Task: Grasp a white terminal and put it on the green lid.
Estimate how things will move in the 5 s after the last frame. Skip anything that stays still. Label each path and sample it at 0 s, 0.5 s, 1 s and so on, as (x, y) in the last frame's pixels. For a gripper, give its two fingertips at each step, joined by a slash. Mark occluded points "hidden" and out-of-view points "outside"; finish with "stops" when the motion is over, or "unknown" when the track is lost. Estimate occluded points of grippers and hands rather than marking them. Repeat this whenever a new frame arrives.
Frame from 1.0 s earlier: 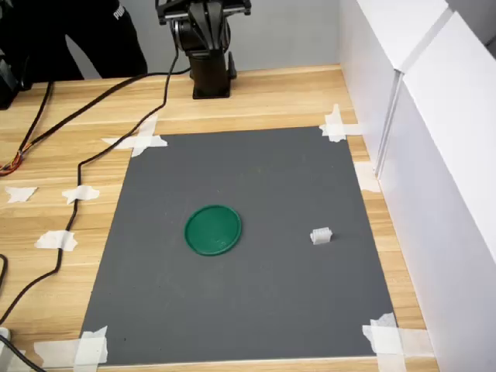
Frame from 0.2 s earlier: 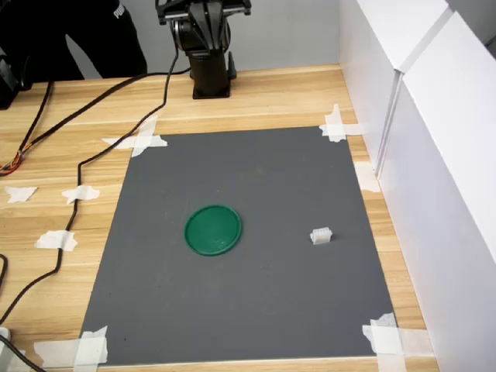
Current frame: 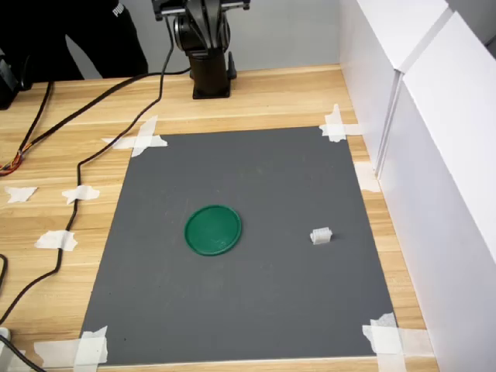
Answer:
gripper: (214, 56)/(214, 56) (213, 51)/(213, 51) (220, 69)/(220, 69) (263, 89)/(262, 89) (285, 126)/(262, 152) (316, 141)/(305, 173) (340, 164)/(324, 201) (331, 195)/(314, 233) (334, 207)/(318, 245) (332, 212)/(320, 250) (330, 216)/(318, 252)

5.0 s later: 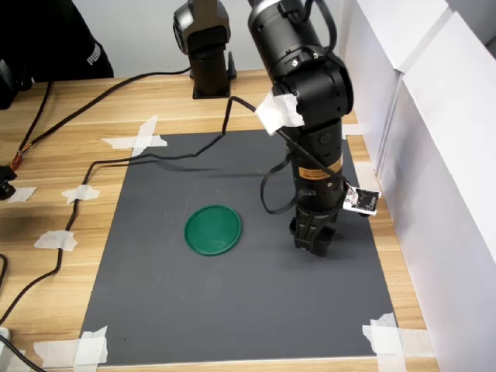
white terminal block: hidden (324, 236) (325, 226) (284, 193) (212, 194) (210, 202) (209, 210) (208, 215) stops
gripper: (330, 216)/(318, 252) (326, 223)/(318, 247) (321, 222)/(319, 227) (277, 191)/(273, 196) (211, 192)/(205, 197) (208, 207)/(203, 211) (209, 214)/(204, 219) (210, 214)/(204, 219) (220, 214)/(190, 237) (219, 162)/(194, 170) (213, 69)/(213, 69)

